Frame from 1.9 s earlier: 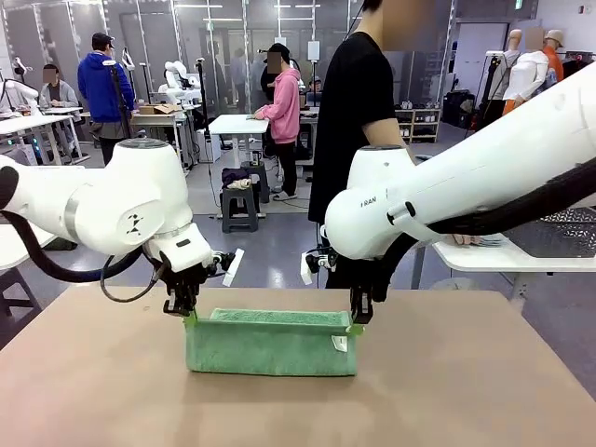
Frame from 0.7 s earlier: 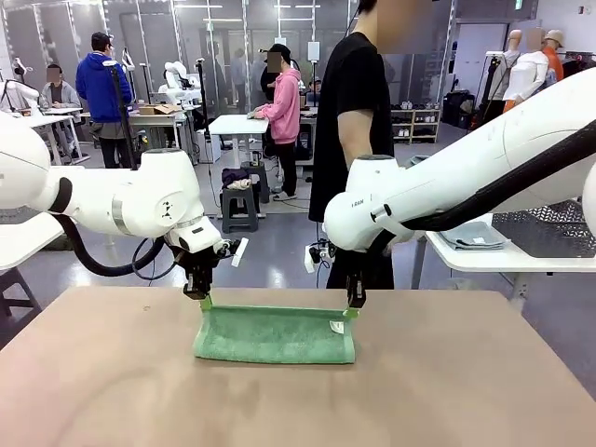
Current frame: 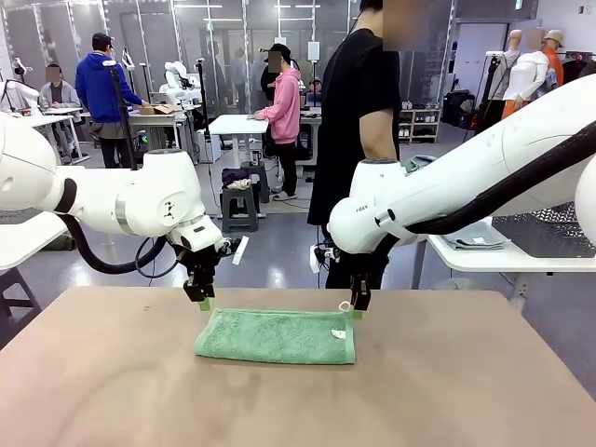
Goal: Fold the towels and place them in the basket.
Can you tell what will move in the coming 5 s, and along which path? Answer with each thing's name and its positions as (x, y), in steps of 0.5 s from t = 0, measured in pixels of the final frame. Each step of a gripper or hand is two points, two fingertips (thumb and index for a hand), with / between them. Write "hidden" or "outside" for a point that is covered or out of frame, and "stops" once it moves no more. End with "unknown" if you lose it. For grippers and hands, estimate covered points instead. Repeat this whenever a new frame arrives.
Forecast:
blue-gray towel: (421, 166) hidden hidden hidden hidden hidden hidden (441, 164) (463, 154) (435, 191) (431, 198)
hand on the left: outside (404, 245)/(393, 255) (402, 243)/(389, 254) outside (442, 196)/(441, 202) (452, 161)/(455, 168) (452, 149)/(456, 156) (446, 153)/(450, 159) (479, 133)/(484, 140) (444, 180)/(446, 191) (439, 194)/(441, 204)
hand on the right: outside outside outside outside outside outside outside (440, 139)/(444, 143) (446, 117)/(452, 126) outside outside
robot's left gripper: (204, 310)/(211, 294) (202, 290)/(210, 271) (170, 264)/(181, 242) (144, 260)/(153, 239) (131, 274)/(141, 254) (128, 274)/(139, 256) (121, 274)/(134, 253) (114, 275)/(134, 250) stops
robot's right gripper: (357, 302)/(358, 319) (348, 278)/(346, 300) (358, 268)/(339, 292) (359, 272)/(338, 295) (362, 273)/(334, 291) (378, 293)/(336, 295) (379, 298)/(337, 298) (385, 315)/(343, 311) (377, 327)/(337, 322) (375, 336)/(339, 330) (367, 339)/(331, 333)

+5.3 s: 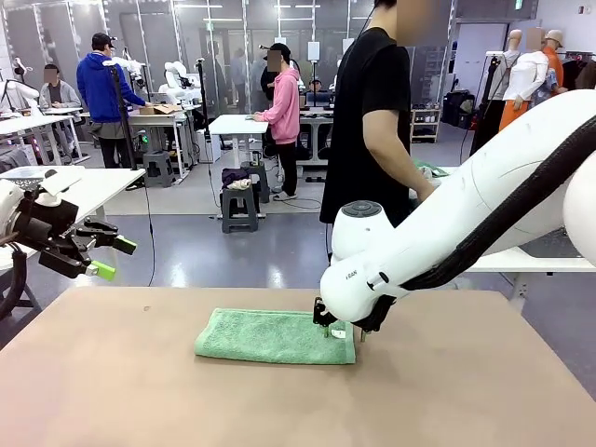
green towel: (277, 336) (277, 336) (278, 336) (283, 337) (291, 338) (319, 340) (312, 338) (298, 337) (287, 338) (283, 337) (282, 337)
hand on the left: (444, 195)/(447, 204) (468, 182)/(475, 190) (468, 182)/(476, 190) (461, 187)/(468, 195) (455, 191)/(461, 199) (451, 189)/(456, 198) (447, 191)/(453, 200) outside outside outside outside
robot's right gripper: (361, 340)/(329, 335) (357, 343)/(331, 338) (347, 339)/(338, 338) (343, 338)/(339, 337) (353, 338)/(350, 338) (382, 324)/(378, 324) (366, 312)/(362, 312) (321, 312)/(317, 312) (287, 313)/(282, 313) (276, 316)/(272, 316) (284, 320)/(262, 317)

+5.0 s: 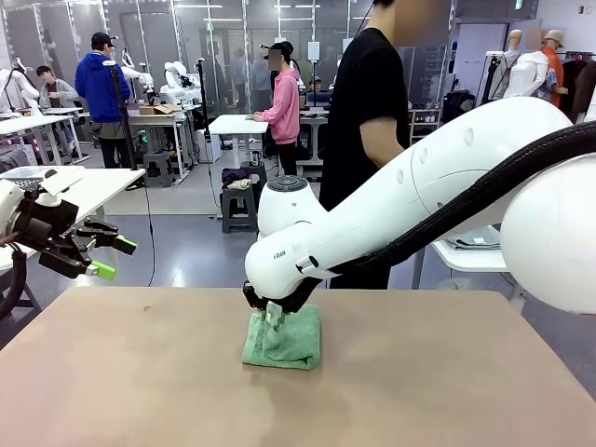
robot's right gripper: (284, 320)/(262, 317) (285, 312)/(249, 305) (310, 304)/(268, 296) (340, 299)/(296, 290) (341, 300)/(297, 291) (341, 300)/(297, 291) (341, 300)/(297, 291) (338, 314)/(296, 305) (339, 327)/(299, 318) (336, 331)/(298, 322) (329, 336)/(296, 328)

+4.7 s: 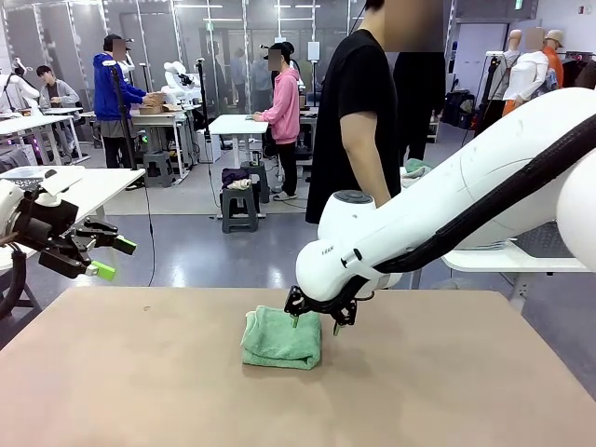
green towel: (281, 337) (281, 337) (282, 338) (283, 338) (284, 339) (298, 339) (382, 333) (454, 324) (469, 320) (478, 319) (481, 324)
green towel: (422, 171) (422, 171) (422, 171) (422, 171) (422, 171) (423, 170) (435, 155) (437, 143) (411, 159) (391, 187) (359, 209)
hand on the left: outside outside outside outside outside outside outside (372, 219)/(363, 227) (381, 204)/(375, 212) (386, 181)/(384, 190) (353, 187)/(354, 199)
hand on the right: outside outside outside outside (397, 166)/(403, 168) (409, 166)/(417, 166) (423, 139)/(425, 146) (431, 115)/(435, 120) (419, 122)/(425, 126) (391, 156)/(394, 165) (356, 173)/(356, 184)
robot's right gripper: (334, 333)/(296, 324) (325, 336)/(298, 330) (315, 336)/(306, 334) (310, 334)/(308, 334) (311, 334)/(308, 333) (328, 331)/(325, 331) (425, 311)/(422, 310) (470, 301)/(468, 300) (491, 300)/(488, 300) (502, 299)/(490, 297) (514, 294)/(481, 290)

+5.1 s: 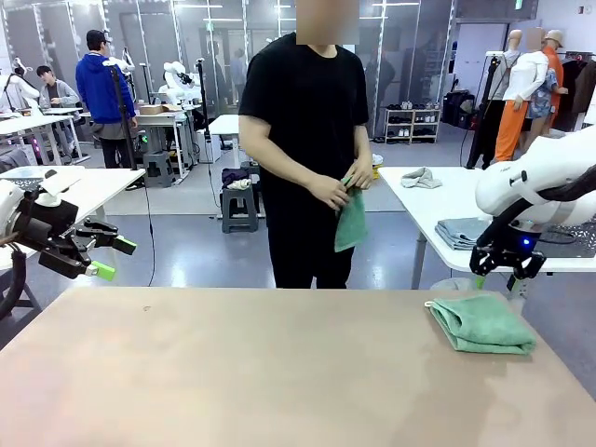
green towel: (351, 213) (333, 225) (324, 250) (316, 272) (313, 280) (300, 269) (285, 252) (273, 290) (264, 387) (260, 377) (262, 373)
hand on the left: (346, 189)/(346, 202) (317, 195)/(317, 206) (304, 215)/(303, 225) (291, 232)/(289, 241) (278, 236)/(276, 244) (250, 211)/(248, 224) (218, 180)/(215, 198) (197, 174)/(189, 189) (210, 315)/(205, 335) (207, 313)/(200, 329) (213, 295)/(210, 313)
hand on the right: (349, 175)/(348, 186) (333, 186)/(331, 196) (347, 217)/(345, 229) (359, 243)/(356, 256) (359, 249)/(355, 262) (358, 222)/(355, 237) (358, 186)/(356, 205) (361, 176)/(361, 190) (342, 315)/(340, 338) (336, 312)/(332, 330) (342, 298)/(349, 316)
robot's right gripper: (514, 291)/(480, 286) (486, 250)/(445, 246) (504, 212)/(453, 208) (509, 215)/(457, 211) stops

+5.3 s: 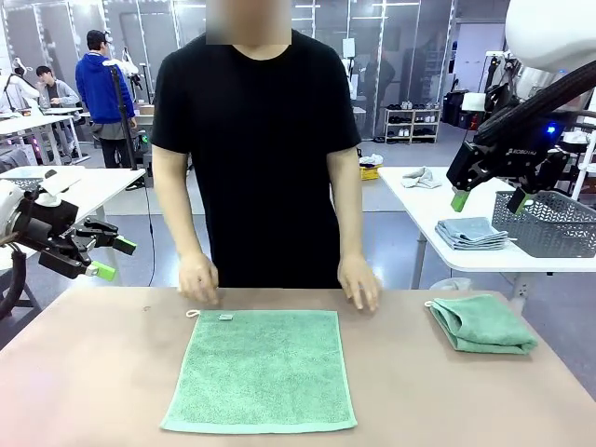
light gray towel: (421, 178) (421, 178) (421, 178) (421, 178) hidden hidden hidden hidden (415, 172) (412, 176) (408, 182)
hand on the left: (217, 285)/(215, 304) (284, 256)/(292, 266) (320, 250)/(319, 260) (339, 246)/(336, 258) (349, 245)/(342, 257) outside outside outside (427, 141)/(433, 151) (430, 137)/(434, 147) (432, 132)/(435, 142)
hand on the right: (346, 290)/(359, 308) (367, 256)/(383, 266) (354, 243)/(360, 251) (372, 212)/(377, 220) outside outside outside outside (416, 129)/(425, 133) (418, 126)/(427, 130) (421, 122)/(429, 127)
robot's left gripper: (114, 276)/(134, 251) (114, 276)/(134, 251) (114, 276)/(134, 251) (132, 258)/(148, 230) (177, 291)/(185, 259) (172, 327)/(179, 292) (172, 337)/(180, 301) (172, 338)/(179, 303) (164, 381)/(174, 341) (160, 424)/(175, 378) (159, 434)/(175, 387)
robot's right gripper: (509, 212)/(458, 208) (509, 212)/(458, 208) (509, 212)/(458, 208) (461, 201)/(419, 208) (372, 234)/(358, 262) (350, 292)/(352, 326) (348, 292)/(349, 324) (345, 297)/(347, 331) (348, 348)/(355, 391) (349, 382)/(356, 430) (344, 403)/outside

